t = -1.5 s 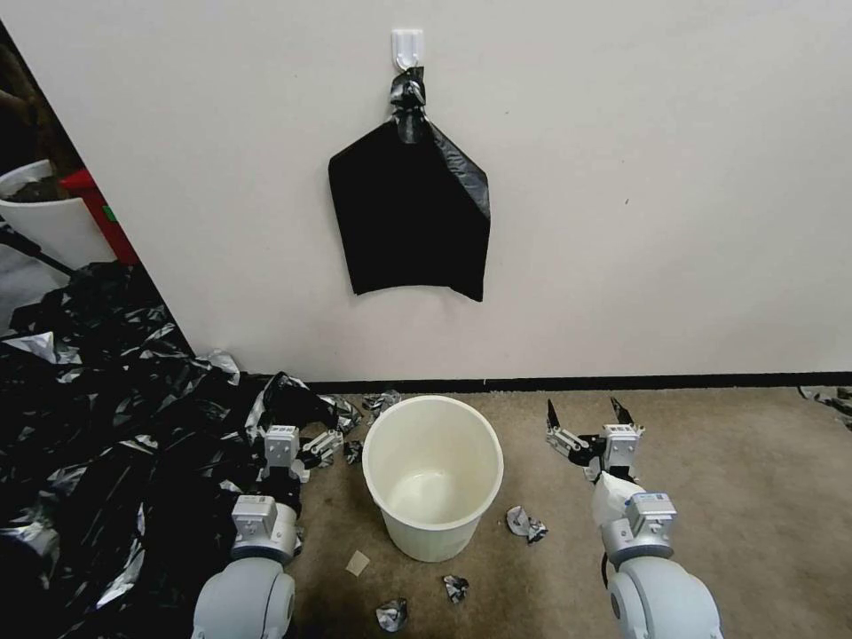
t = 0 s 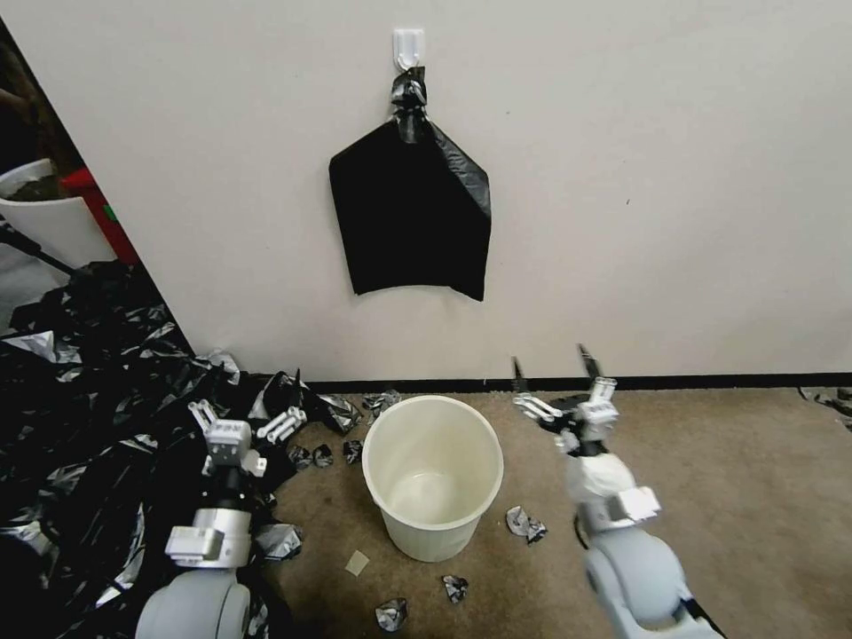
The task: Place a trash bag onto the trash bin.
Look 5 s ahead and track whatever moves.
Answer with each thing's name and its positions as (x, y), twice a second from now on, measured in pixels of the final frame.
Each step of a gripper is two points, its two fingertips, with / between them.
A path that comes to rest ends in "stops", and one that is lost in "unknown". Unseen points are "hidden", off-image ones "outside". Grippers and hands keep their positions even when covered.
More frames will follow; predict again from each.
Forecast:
robot's left gripper: (226, 366)/(299, 372) (209, 380)/(284, 376) (179, 402)/(259, 387) (159, 404)/(244, 389) (141, 405)/(231, 389) (138, 407)/(229, 391) (142, 409)/(231, 393) (145, 411)/(232, 394) stops
robot's right gripper: (579, 348)/(516, 360) (532, 328)/(477, 334) (393, 174)/(349, 161) (398, 126)/(369, 113) (428, 144)/(394, 126) (427, 132)/(391, 113) (426, 128)/(391, 110) (414, 117)/(394, 107) (418, 114)/(403, 105) (420, 106)/(417, 104) (386, 111)/(386, 111)

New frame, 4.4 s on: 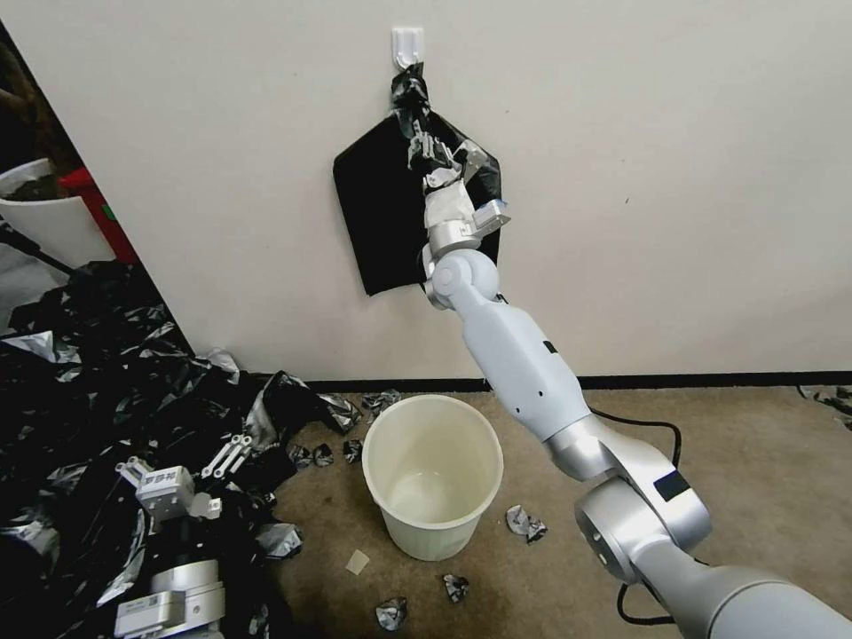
black trash bag: (417, 197) (410, 194) (406, 192) (404, 192) (416, 201) (427, 211) (423, 214) (410, 214) stops
bundle of black trash bags: (417, 196) (410, 193) (398, 199) (390, 203) (394, 202) stops
robot's left gripper: (150, 414)/(236, 398) (146, 416)/(232, 399) (142, 419)/(228, 403) (149, 420)/(231, 404) (147, 400)/(229, 386) (151, 389)/(231, 377) (151, 393)/(230, 381) (154, 398)/(235, 387) stops
robot's right gripper: (422, 108)/(415, 104) (396, 104)/(396, 104) (371, 155)/(371, 155) (358, 269)/(358, 269) (364, 323)/(364, 323) (425, 302)/(415, 306) (500, 299)/(453, 313) (503, 249)/(435, 273) (432, 230)/(370, 261) (427, 234)/(390, 254) (432, 237)/(379, 268)

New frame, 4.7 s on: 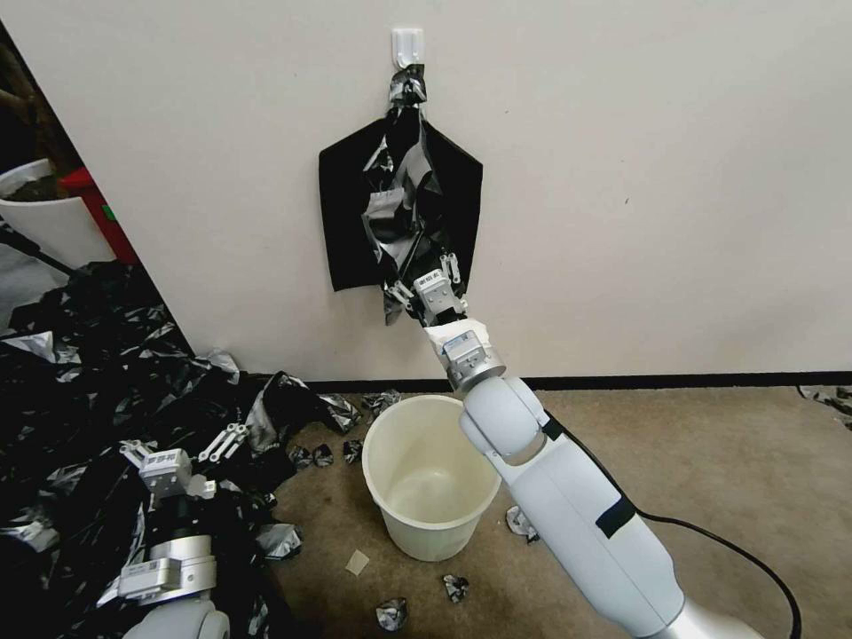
black trash bag: (410, 214) (411, 213) (418, 208) (426, 204) (422, 204) (422, 203) (427, 202) (430, 204) (433, 205) (427, 212) (422, 218)
robot's left gripper: (152, 402)/(232, 389) (151, 401)/(231, 389) (151, 396)/(230, 383) (166, 369)/(240, 361) (287, 182)/(342, 223) (367, 177)/(403, 234) (376, 199)/(400, 242) (390, 216)/(403, 243) (387, 202)/(412, 259) (396, 222)/(409, 254) (397, 237)/(397, 237)
robot's right gripper: (426, 236)/(388, 258) (434, 235)/(390, 261) (428, 224)/(411, 232) (435, 213)/(435, 213) (429, 206)/(429, 206) (427, 203)/(427, 203) (428, 197)/(427, 197) (421, 196)/(420, 196) (414, 194)/(413, 194) (411, 190)/(410, 190) (439, 208)/(439, 208)

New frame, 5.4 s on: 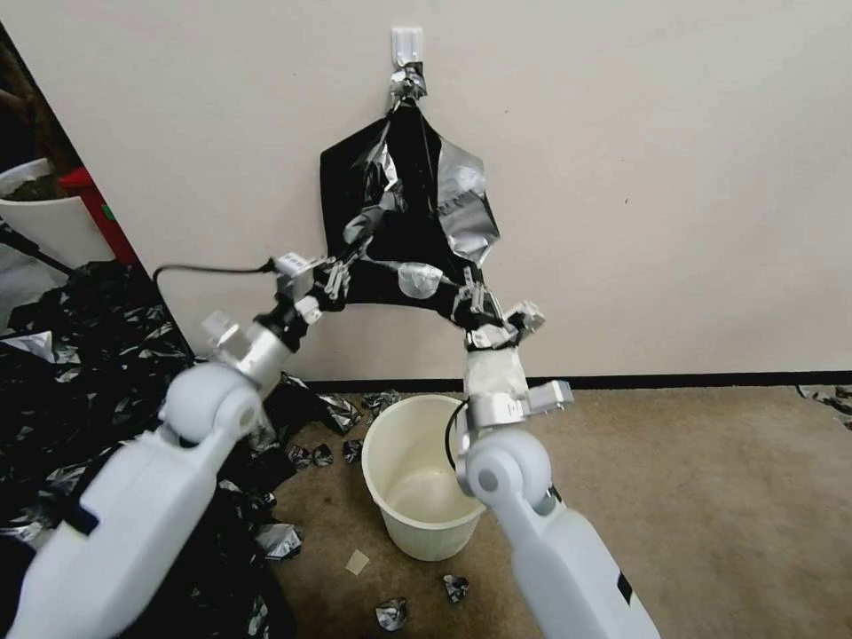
black trash bag: (418, 224) (425, 264) (431, 324) (436, 388) (439, 417) (438, 441) (438, 450) (442, 465) (440, 477) stops
robot's left gripper: (371, 237)/(371, 237) (344, 283)/(344, 283) (354, 318)/(354, 318) (376, 359)/(376, 359) (381, 415)/(382, 415) (374, 453)/(374, 453) (364, 488)/(364, 488) (357, 515)/(357, 515) (349, 523)/(350, 523) (352, 521)/(352, 521) (305, 491)/(325, 495)
robot's right gripper: (464, 247)/(463, 247) (498, 299)/(498, 299) (517, 310)/(517, 310) (508, 341)/(508, 341) (501, 398)/(501, 398) (502, 442)/(501, 442) (497, 483)/(497, 483) (506, 520)/(506, 520) (502, 514)/(502, 514) (504, 509)/(503, 509) (505, 514)/(497, 516)

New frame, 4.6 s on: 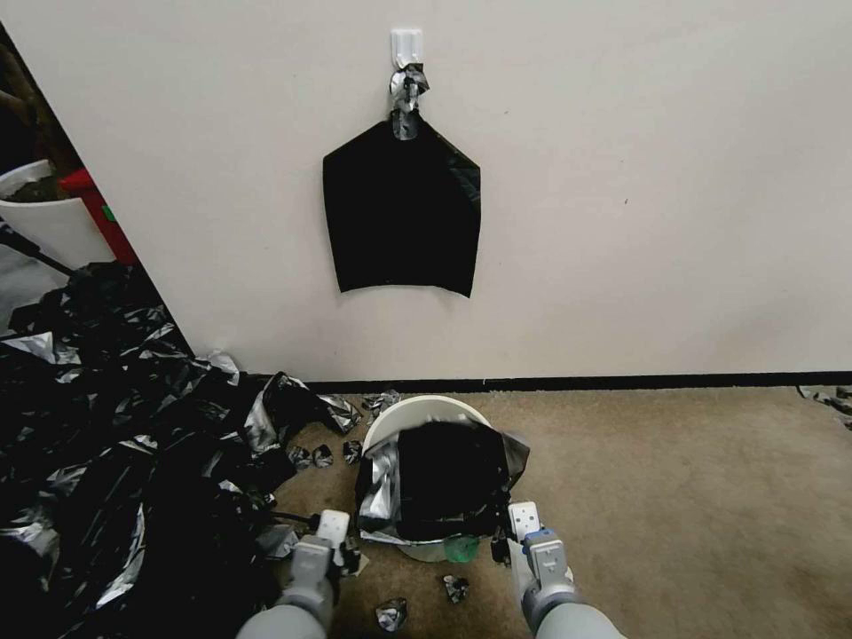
black trash bag: (439, 486) (439, 480) (439, 475) (440, 474) (442, 474) (438, 470) (432, 464) (427, 459) (426, 443) stops
white plastic trash bin: (433, 477) (433, 477) (433, 477) (433, 477) (433, 477) (435, 472) (438, 466) (441, 460) (443, 451) stops
robot's left gripper: (347, 524)/(348, 524) (299, 483)/(324, 487) (276, 468)/(332, 474) (261, 476)/(322, 476) (239, 480)/(302, 477) (241, 481)/(303, 476) (244, 480)/(305, 475) (247, 475)/(309, 470) (244, 472)/(307, 468) (245, 471)/(307, 466) (237, 460)/(300, 453)
robot's right gripper: (501, 509)/(501, 509) (512, 519)/(498, 521) (542, 482)/(493, 485) (482, 365)/(445, 385) (465, 391)/(438, 415) (454, 411)/(442, 422) (461, 423)/(458, 424) (505, 450)/(502, 448) (507, 450)/(490, 442) (534, 409)/(486, 392) (490, 421)/(443, 411)

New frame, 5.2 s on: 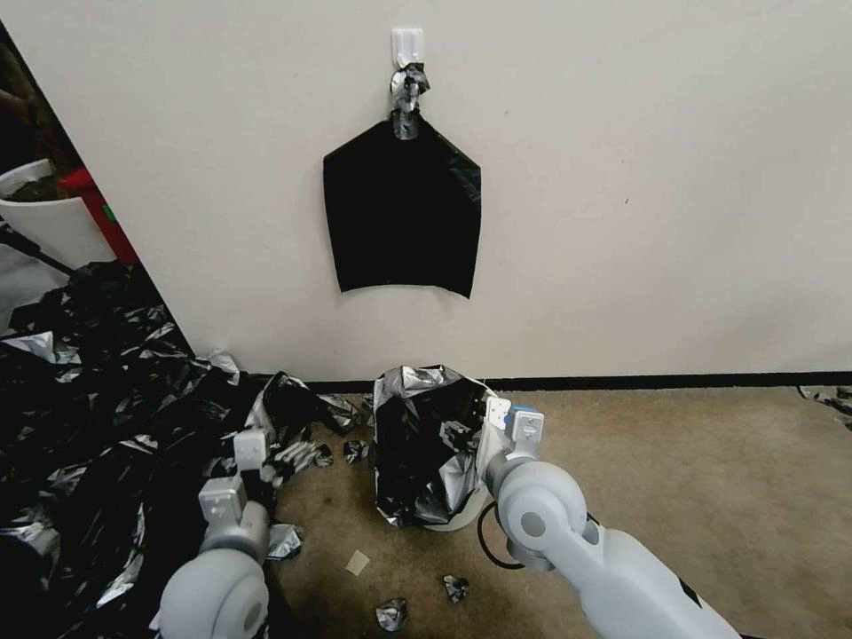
black trash bag: (427, 443) (427, 443) (428, 443) (428, 442) (421, 441) (422, 421) (416, 408) (406, 401) (397, 394) (390, 389) (383, 383)
white plastic trash bin: (443, 451) (443, 451) (443, 456) (442, 460) (431, 455) (412, 452) (403, 437) (401, 413) (398, 393) (391, 385) (385, 377)
robot's left gripper: (247, 435)/(307, 428) (328, 406)/(378, 405) (370, 420)/(420, 428) (384, 433)/(411, 438) (369, 439)/(375, 440) (358, 415)/(360, 416) (348, 366)/(350, 366) (340, 364)/(341, 364) (334, 370)/(335, 369) (311, 373)/(312, 372) (319, 373)/(321, 372)
robot's right gripper: (479, 424)/(442, 419) (463, 411)/(455, 410) (444, 402)/(444, 402) (444, 402)/(444, 402) (467, 386)/(467, 386) (502, 368)/(501, 368) (469, 460)/(468, 460) (485, 500)/(465, 501) (490, 441)/(443, 473) (462, 427)/(432, 481) (447, 406)/(433, 439)

